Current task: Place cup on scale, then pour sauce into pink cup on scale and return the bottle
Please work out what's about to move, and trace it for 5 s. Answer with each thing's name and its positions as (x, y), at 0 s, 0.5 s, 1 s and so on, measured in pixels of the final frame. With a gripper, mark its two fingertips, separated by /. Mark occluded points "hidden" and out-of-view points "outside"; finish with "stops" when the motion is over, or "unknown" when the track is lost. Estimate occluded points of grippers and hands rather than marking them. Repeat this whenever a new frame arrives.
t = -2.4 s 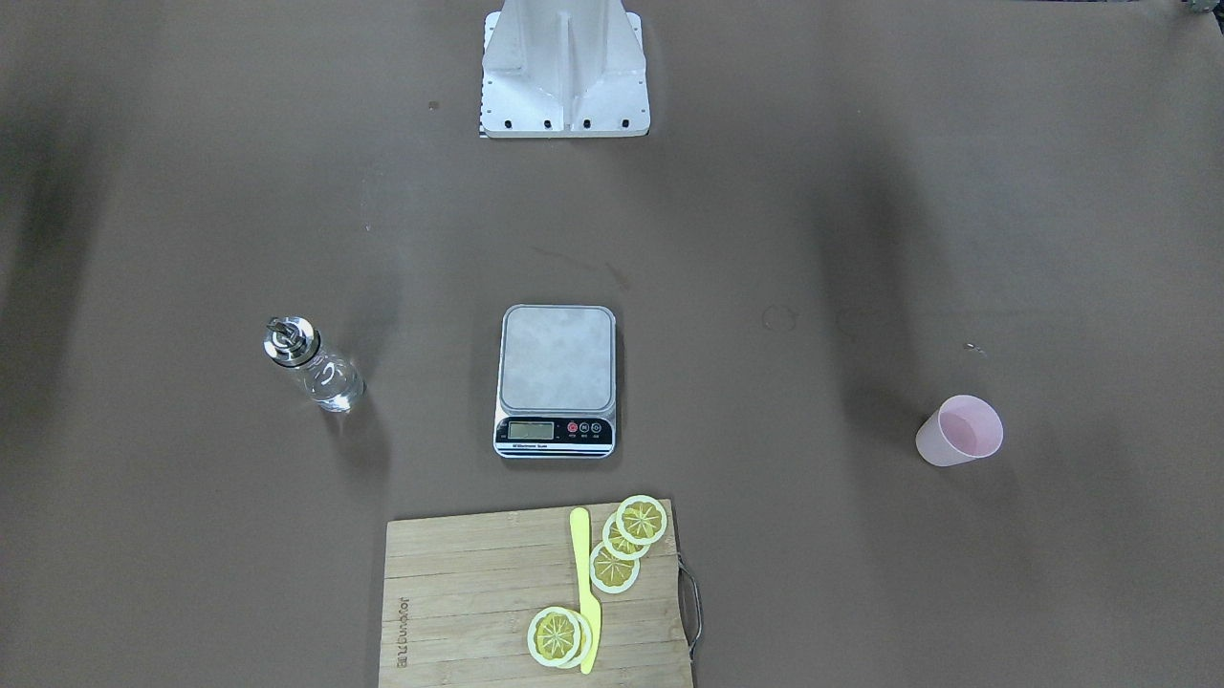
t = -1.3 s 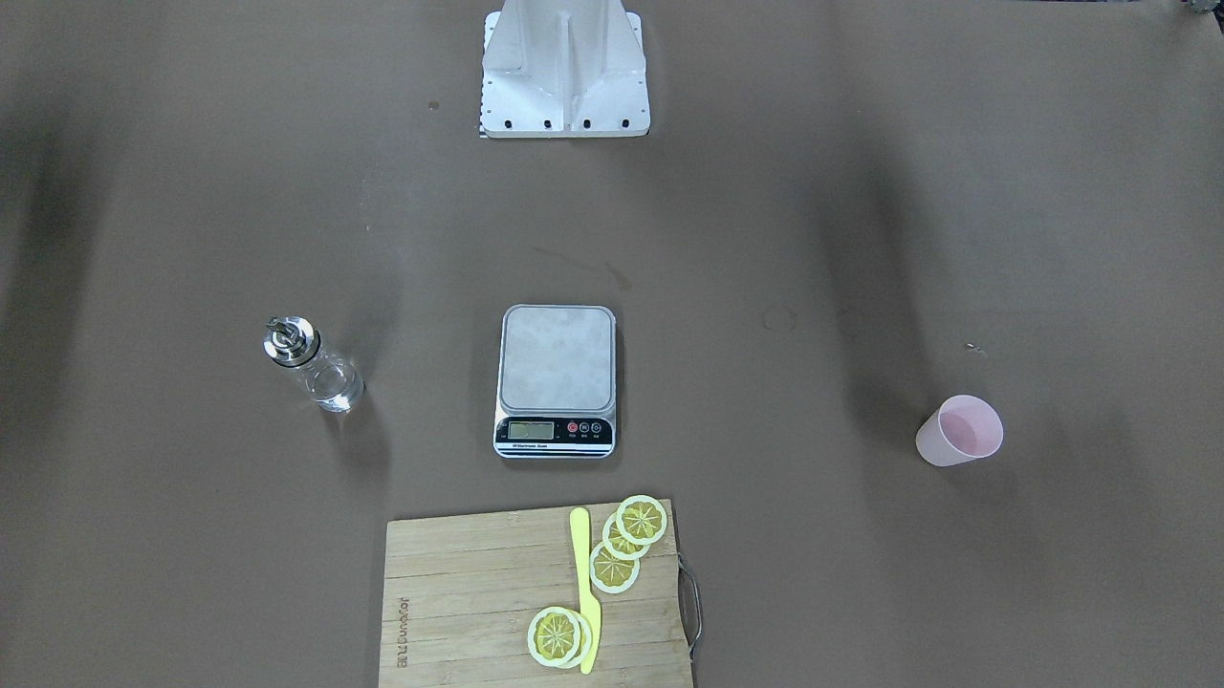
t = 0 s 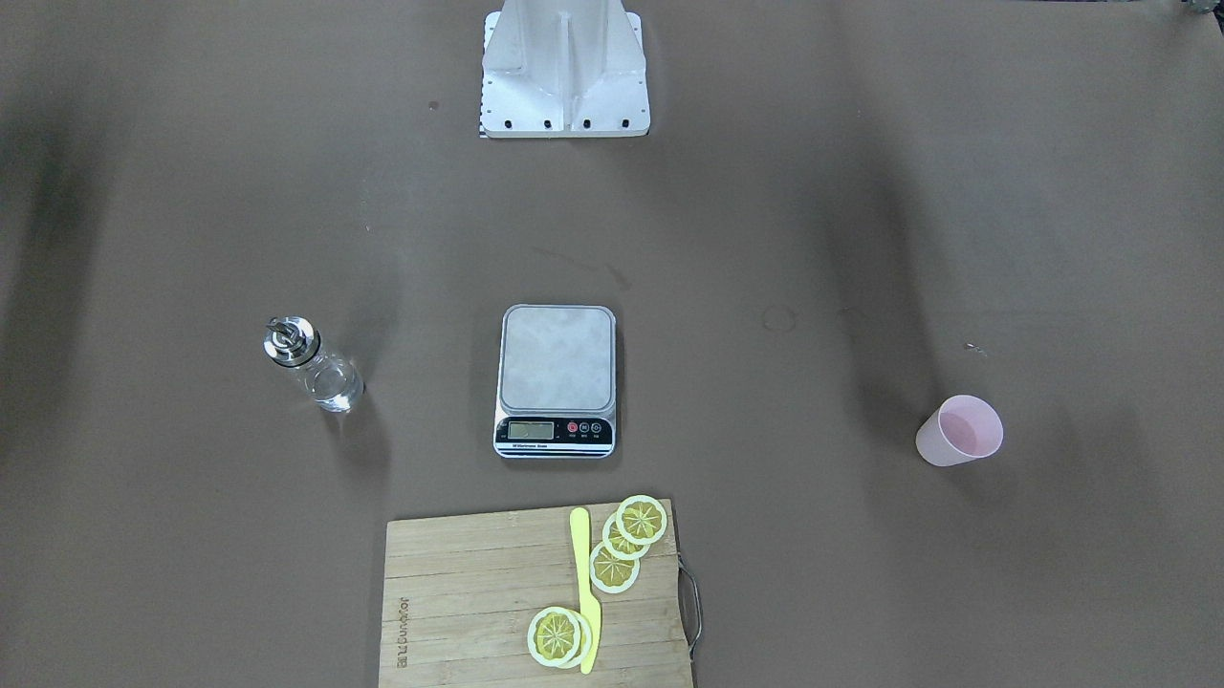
pink plastic cup: (958, 430) (958, 430) (958, 430) (958, 430) (958, 430) (958, 430) (958, 430) (962, 427) (966, 423) (859, 416) (746, 395)
robot's left gripper: outside outside outside outside/(1170, 341) (1084, 383)/(1020, 397) (1049, 409)/(986, 419) (1027, 412)/(965, 420) (1008, 414)/(964, 419) (987, 418)/(985, 419) (959, 416)/(957, 417) (697, 366)/(696, 368)

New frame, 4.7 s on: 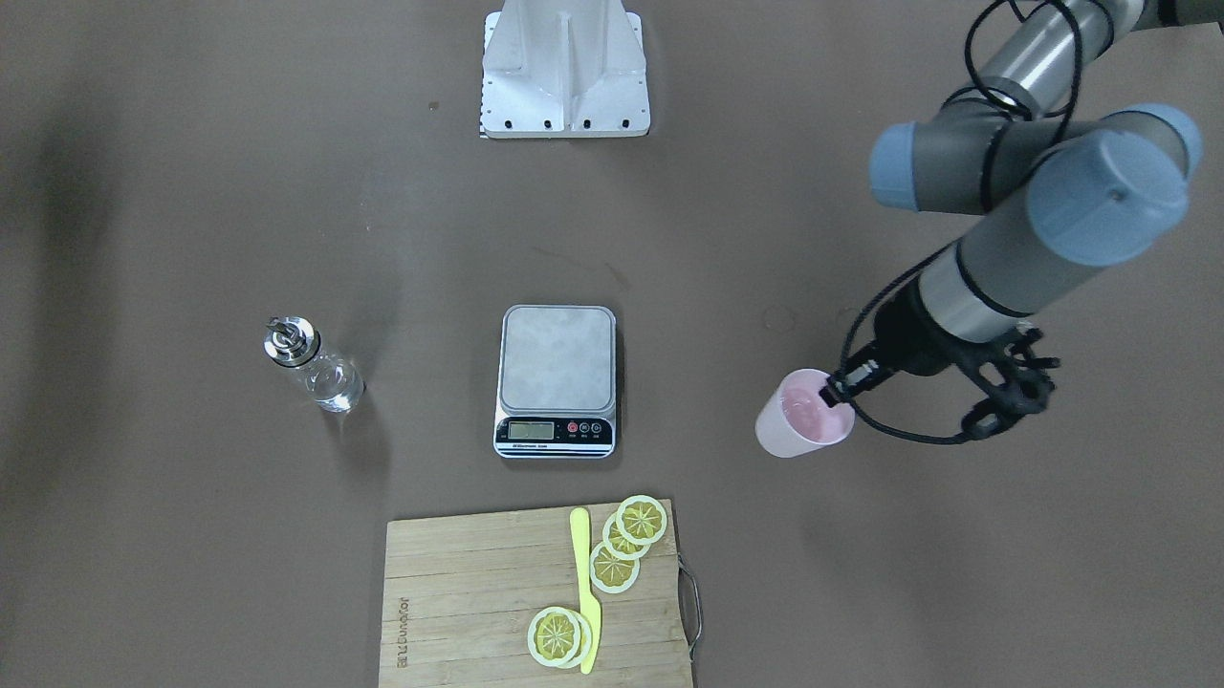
pink plastic cup: (803, 413) (693, 379) (584, 344) (558, 336) stops
robot's left gripper: (834, 399)/(832, 400) (629, 338)/(627, 340) (588, 324)/(586, 325) (580, 321)/(577, 323) (620, 291)/(576, 311) (742, 274)/(678, 296) (826, 290)/(760, 310) (847, 292)/(781, 313) (863, 295)/(797, 315) stops
robot's right gripper: outside outside outside outside outside outside (38, 203)/outside (166, 182)/(70, 208) (246, 191)/(158, 213) (275, 224)/(192, 245) (301, 253)/(223, 273)

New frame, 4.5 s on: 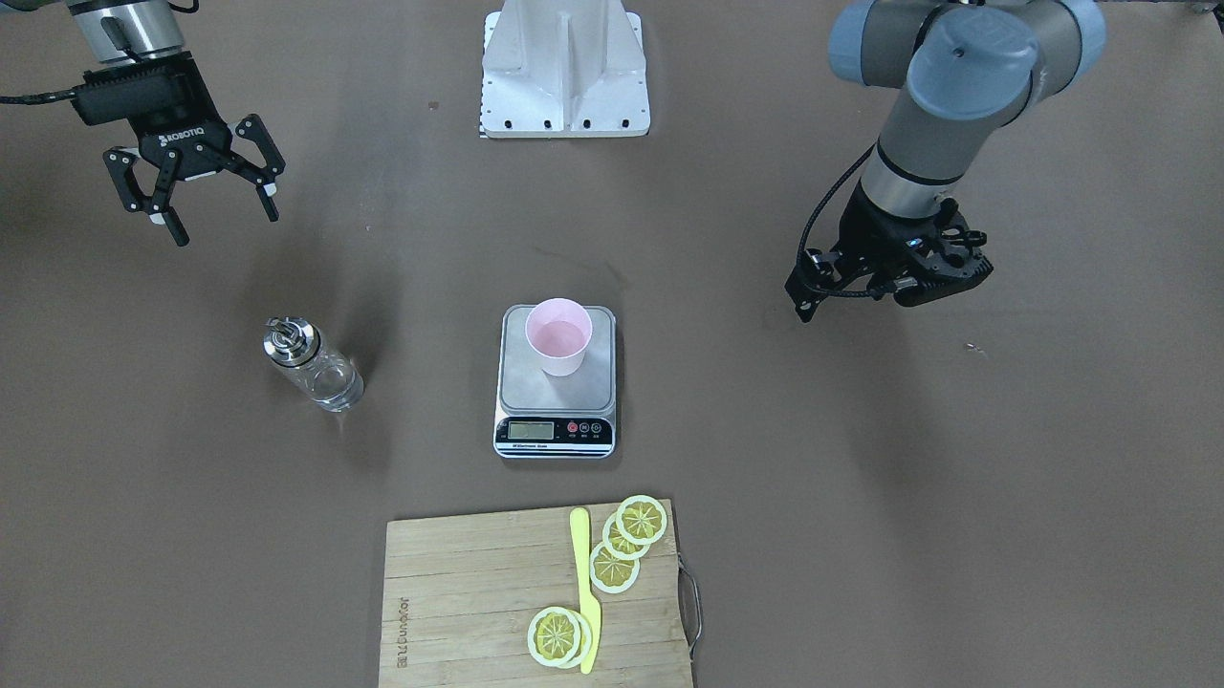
clear glass bottle with metal spout: (314, 365) (314, 365) (314, 365) (314, 365) (314, 365) (314, 365) (311, 368) (309, 370) (325, 364) (347, 355) (368, 343)
robot's left gripper: (869, 297)/(803, 317) (870, 299)/(804, 318) (871, 301)/(806, 322) (871, 306)/(805, 326) (871, 311)/(806, 331) (871, 320)/(807, 340) (872, 321)/(807, 341) (871, 323)/(807, 343) (872, 324)/(808, 344) (878, 327)/(814, 348) (911, 339)/(843, 358)
robot's right gripper: (273, 221)/(190, 242) (298, 250)/(220, 270) (324, 284)/(249, 306) (337, 315)/(259, 337) (344, 334)/(269, 359) (353, 350)/(276, 374) (352, 373)/(277, 396) (344, 381)/(280, 401) (341, 382)/(284, 400) (361, 382)/(300, 399) (403, 364)/(344, 375)

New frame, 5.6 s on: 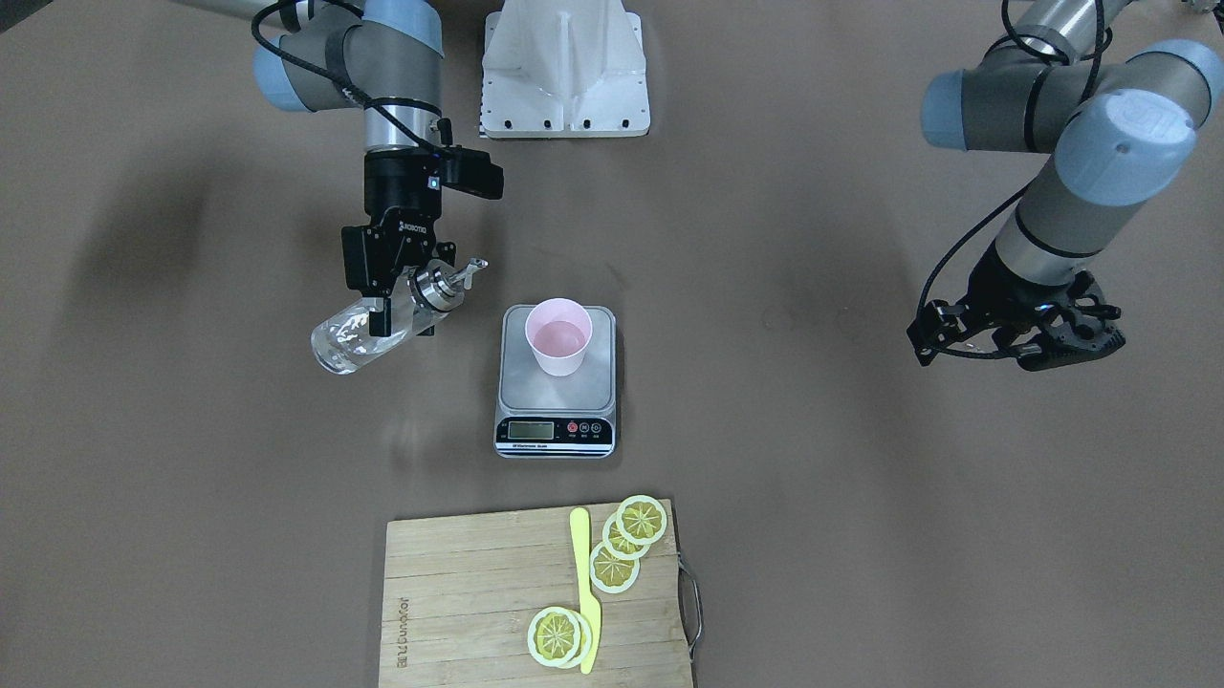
clear glass bottle with metal spout: (388, 319) (391, 321) (394, 322) (399, 325) (404, 330) (404, 333) (400, 336) (377, 348) (354, 360) (313, 361) (265, 365)
robot's left gripper: (991, 346)/(920, 359) (1013, 351)/(941, 365) (1023, 361)/(953, 376) (1028, 373)/(958, 388) (1028, 381)/(959, 395) (1029, 382)/(960, 396) (1035, 383)/(966, 397) stops
robot's right gripper: (419, 341)/(377, 342) (405, 341)/(380, 337) (412, 344)/(397, 337) (418, 357)/(410, 350) (419, 360)/(419, 353) (413, 361)/(419, 354) (421, 365)/(414, 356) (431, 366)/(408, 361) (393, 381)/(345, 386) (348, 383)/(284, 394) (300, 381)/(233, 394)

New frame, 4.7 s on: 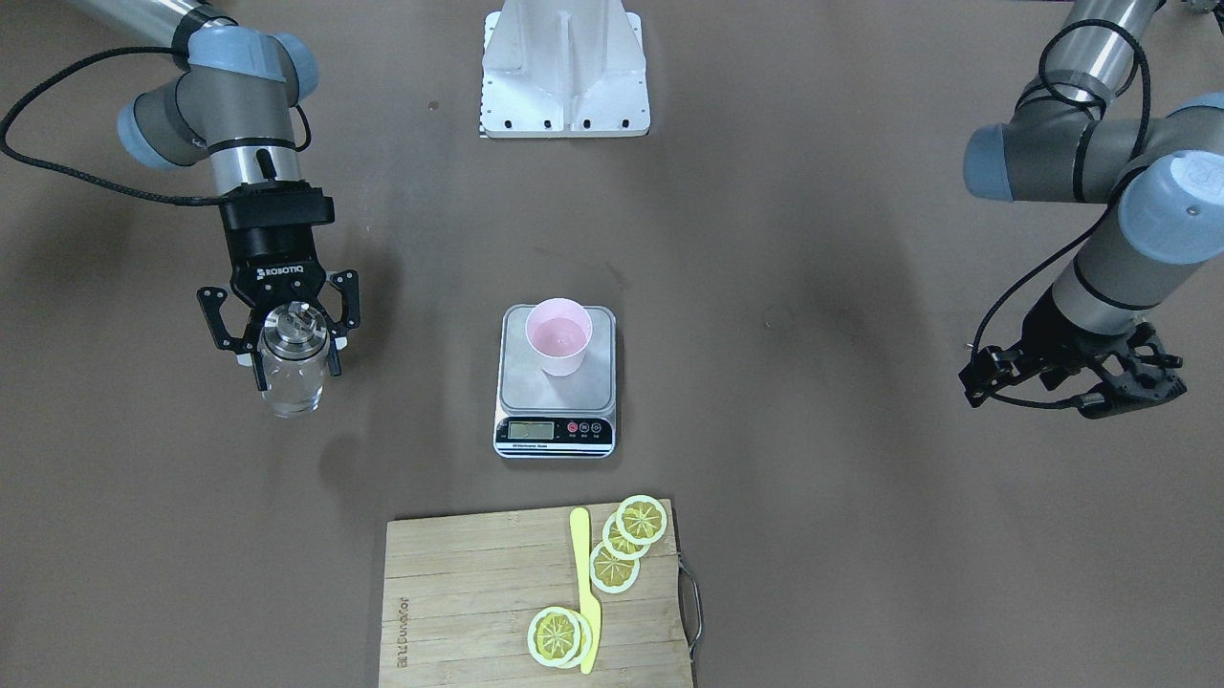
clear glass bottle with metal spout: (294, 357) (238, 373) (222, 388) (211, 403) (206, 413) stops
robot's right gripper: (329, 380)/(263, 392) (273, 390)/(206, 404) (239, 416)/(175, 429) (233, 431)/(172, 443) (232, 433)/(172, 446) (243, 430)/(171, 445) (248, 417)/(164, 436) (212, 381)/(127, 399) (195, 334)/(110, 355) (125, 274)/(38, 301) outside

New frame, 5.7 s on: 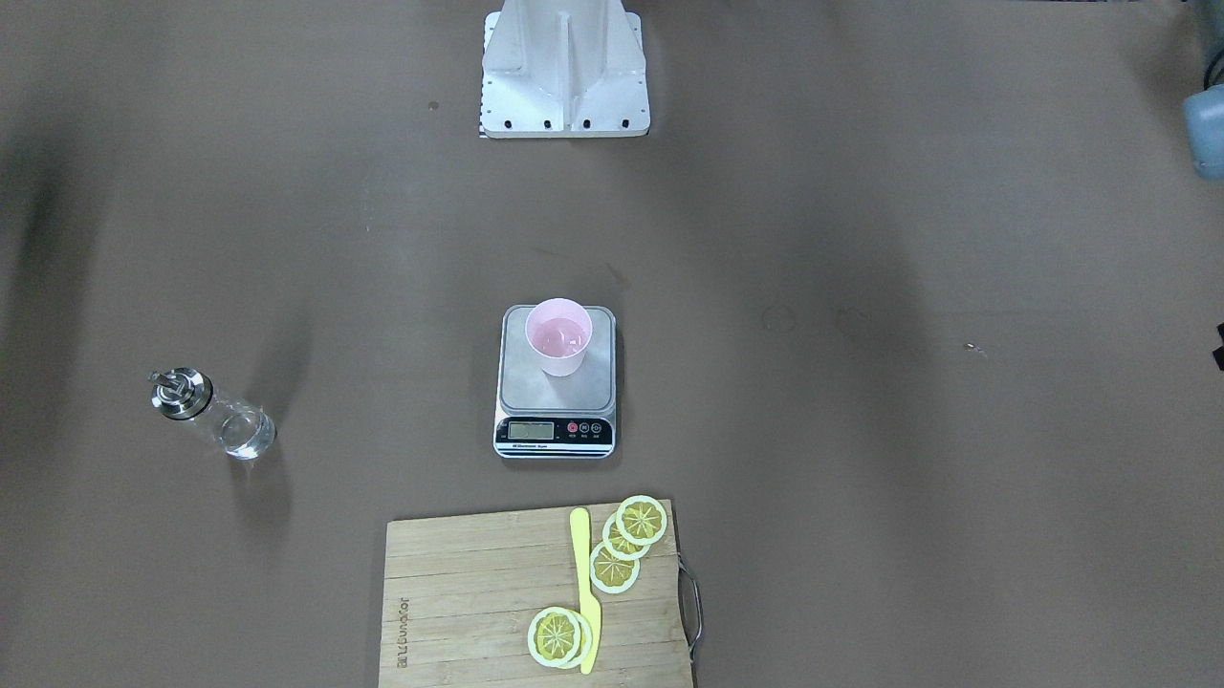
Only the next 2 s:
robot's left gripper: outside/(1214, 365) outside outside stops

